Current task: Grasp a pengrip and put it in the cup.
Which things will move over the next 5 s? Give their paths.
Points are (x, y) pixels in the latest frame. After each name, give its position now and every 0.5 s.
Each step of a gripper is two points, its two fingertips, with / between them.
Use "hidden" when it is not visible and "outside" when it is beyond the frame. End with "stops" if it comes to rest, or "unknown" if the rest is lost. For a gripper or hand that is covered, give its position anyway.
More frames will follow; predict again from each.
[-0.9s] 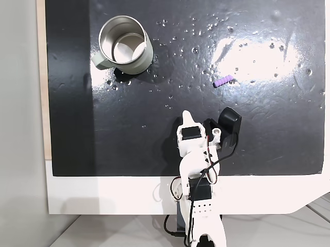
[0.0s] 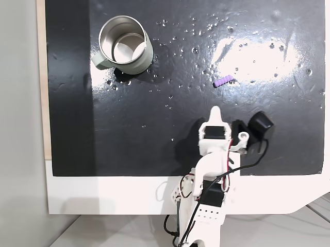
purple pen grip: (223, 81) (223, 81) (223, 81) (223, 81) (223, 81) (223, 81) (212, 76) (184, 62) (156, 48) (128, 41) hidden
gripper: (220, 108)/(220, 108) (239, 94)/(239, 94) (251, 87)/(251, 87) (240, 84)/(240, 84) (235, 81)/(235, 77) (230, 84)/(229, 71) (228, 86)/(228, 85) (209, 67)/(209, 67) (169, 48)/(169, 47) (132, 38)/(132, 38) (125, 40)/(124, 40)

